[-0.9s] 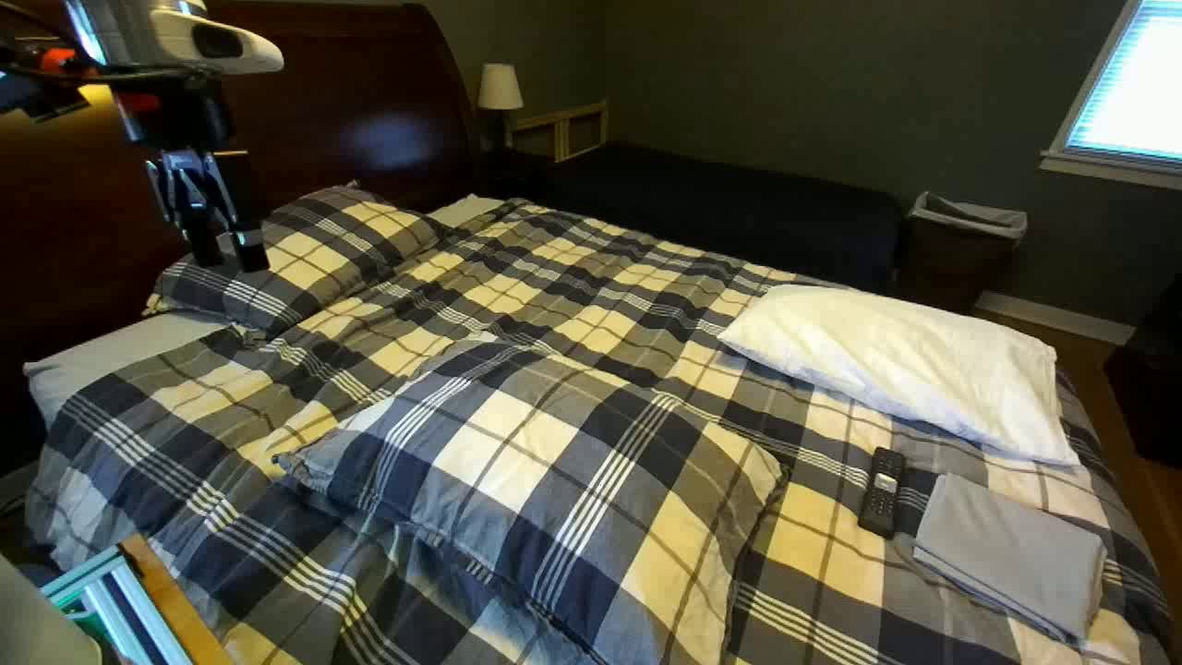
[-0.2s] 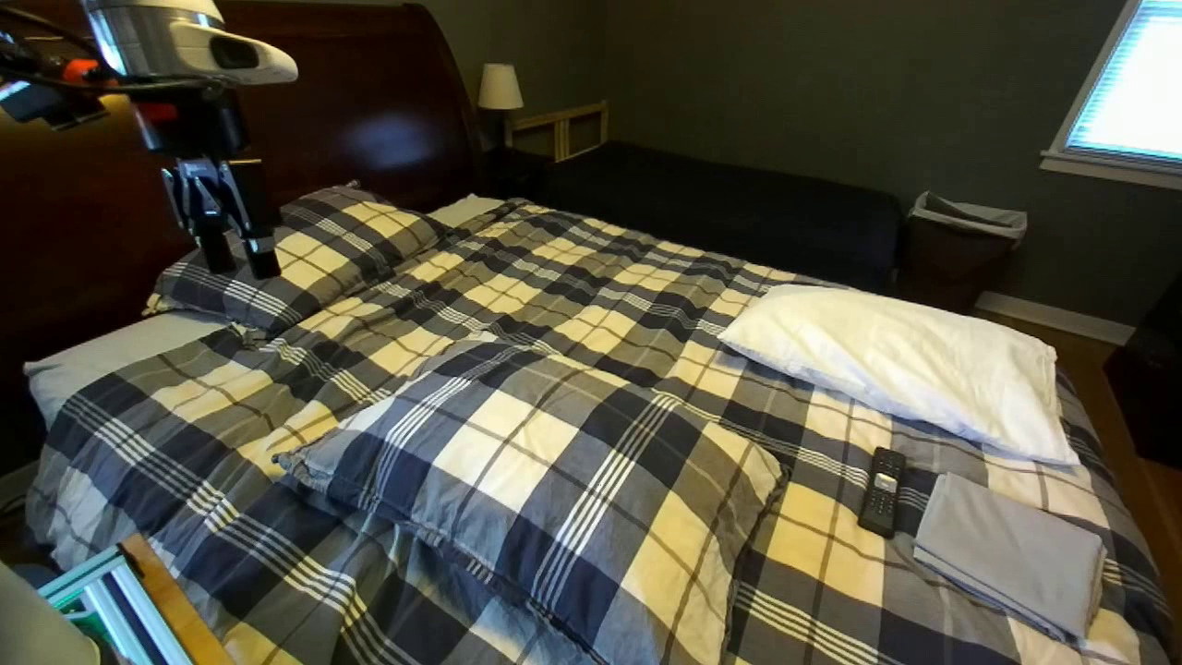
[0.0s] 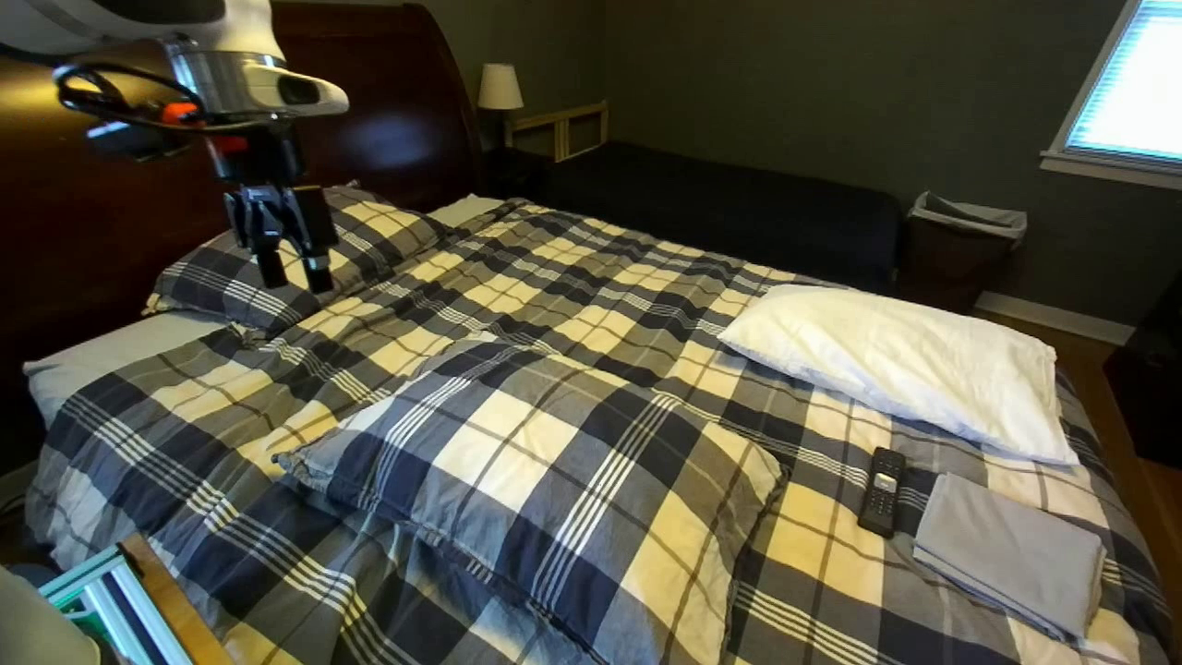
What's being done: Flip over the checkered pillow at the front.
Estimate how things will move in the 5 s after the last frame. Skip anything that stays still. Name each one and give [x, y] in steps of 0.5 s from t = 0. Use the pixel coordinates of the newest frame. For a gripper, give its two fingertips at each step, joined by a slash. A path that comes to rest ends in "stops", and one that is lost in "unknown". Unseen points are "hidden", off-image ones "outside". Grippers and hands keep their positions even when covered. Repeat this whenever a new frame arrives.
gripper: [323, 291]/[280, 287] [394, 315]/[350, 315] [417, 326]/[379, 330] [431, 339]/[395, 342] [432, 337]/[396, 340] [425, 347]/[393, 350] [405, 373]/[378, 375] [406, 398]/[381, 401] [415, 413]/[398, 416] [420, 406]/[417, 405] [440, 377]/[437, 376]

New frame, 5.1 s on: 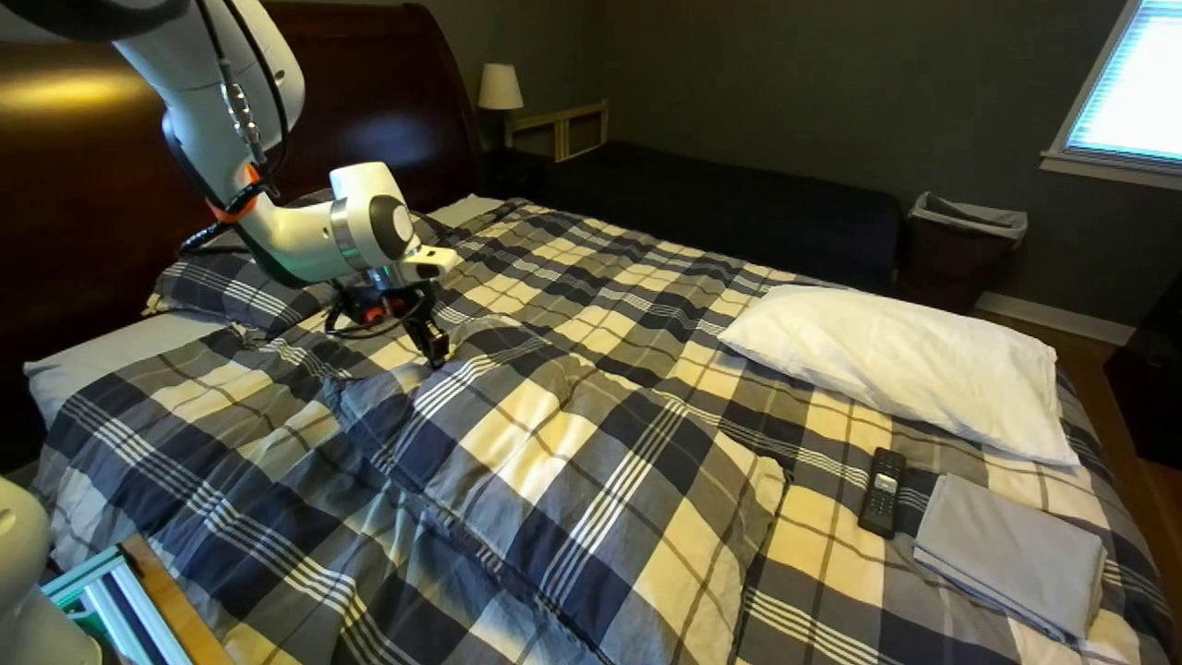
checkered pillow: [574, 482] [579, 476] [584, 469] [594, 451] [576, 407] [531, 360] [487, 306] [498, 289] [537, 302] [621, 390] [702, 532]
gripper: [443, 373]/[441, 372] [445, 365]/[443, 363] [463, 344]/[461, 343] [541, 271]/[539, 270] [516, 223]/[514, 222] [485, 161]/[484, 160] [459, 98]/[457, 97] [520, 105]/[518, 105] [589, 150]/[586, 149] [656, 130]/[627, 135] [668, 71]/[614, 90]

